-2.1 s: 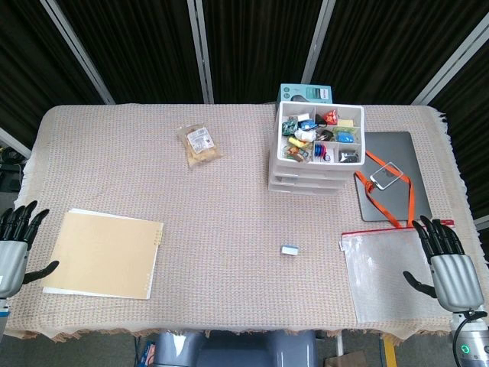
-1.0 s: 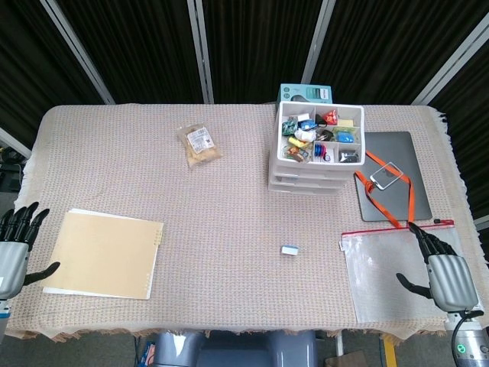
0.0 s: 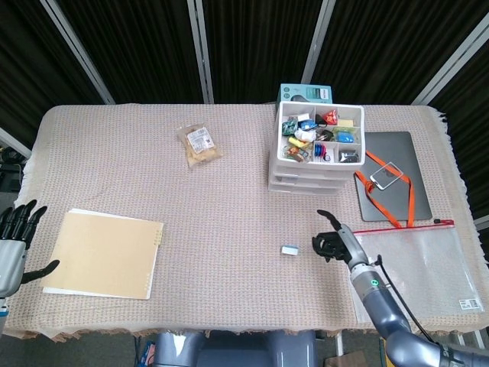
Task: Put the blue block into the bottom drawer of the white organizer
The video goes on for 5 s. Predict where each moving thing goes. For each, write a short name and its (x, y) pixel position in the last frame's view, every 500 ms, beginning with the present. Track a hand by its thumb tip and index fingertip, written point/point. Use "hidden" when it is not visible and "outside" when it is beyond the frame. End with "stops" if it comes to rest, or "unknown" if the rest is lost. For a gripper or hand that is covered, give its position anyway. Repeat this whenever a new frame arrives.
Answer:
small blue and white block: (290, 250) (290, 250) (290, 250) (290, 250) (290, 250) (290, 250) (290, 250) (289, 253) (288, 258) (287, 262) (287, 262)
clear bottom drawer: (307, 169) (307, 169) (307, 169) (307, 169) (307, 169) (305, 170) (301, 180) (295, 193) (293, 196) stops
white drawer organizer: (316, 148) (316, 148) (316, 148) (316, 148) (316, 148) (314, 148) (312, 150) (308, 153) stops
right robot hand: (313, 239)/(318, 211) (287, 227)/(291, 207) (286, 213)/(291, 197) (289, 203)/(294, 193) (292, 198)/(296, 190) (291, 199)/(292, 192) (286, 207)/(285, 200) (279, 221)/(276, 213) (272, 233)/(272, 221) (272, 250)/(275, 228) (296, 276)/(300, 237)

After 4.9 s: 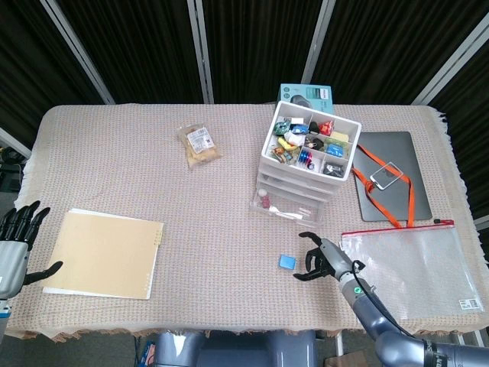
small blue and white block: (287, 262) (287, 262) (287, 262) (287, 262) (285, 257) (293, 229) (305, 209) (313, 216) hidden (313, 216) (313, 216)
right robot hand: (294, 275)/(300, 235) (304, 278)/(303, 244) (291, 279)/(292, 251) (289, 273)/(290, 252) (289, 266)/(291, 249) (296, 238)/(299, 221) (308, 218)/(312, 202) (308, 218)/(315, 198) (300, 235)/(296, 203) (292, 247)/(286, 235) (287, 245)/(282, 239)

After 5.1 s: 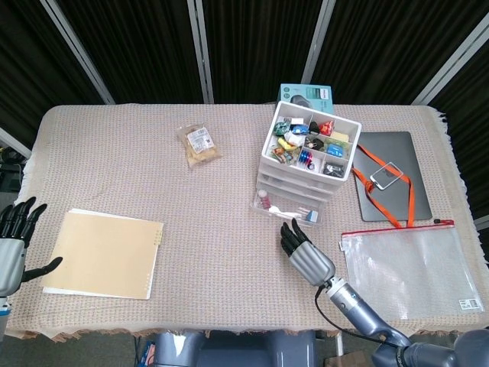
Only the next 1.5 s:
clear bottom drawer: (293, 196) (295, 190) (300, 174) (300, 174)
right robot hand: (286, 245)/(281, 240) (291, 233)/(287, 227) (306, 216)/(301, 212) (306, 225)/(302, 219)

